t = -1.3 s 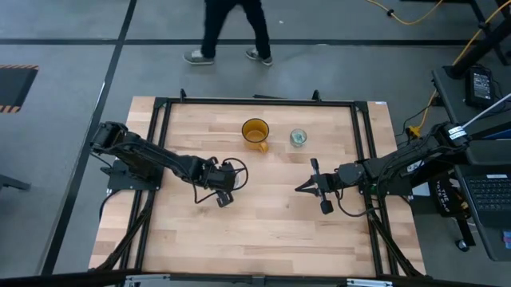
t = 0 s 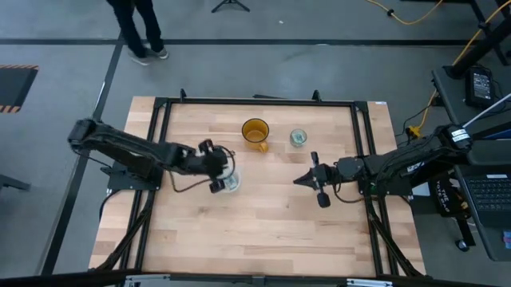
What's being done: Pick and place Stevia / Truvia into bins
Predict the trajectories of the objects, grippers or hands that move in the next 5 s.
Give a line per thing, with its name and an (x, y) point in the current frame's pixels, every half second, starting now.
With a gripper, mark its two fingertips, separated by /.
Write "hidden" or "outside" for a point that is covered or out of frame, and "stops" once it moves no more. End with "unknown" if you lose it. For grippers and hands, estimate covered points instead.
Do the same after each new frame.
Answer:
robot's left gripper: (227, 165)/(228, 167) (220, 148)/(220, 148) (202, 141)/(202, 141) stops
robot's right gripper: (294, 183)/(293, 183) (299, 163)/(299, 163) (311, 149)/(311, 149) (326, 145)/(326, 145) (323, 148)/(323, 148) (323, 150)/(323, 149) (323, 151)/(323, 149) (322, 165)/(322, 164) stops

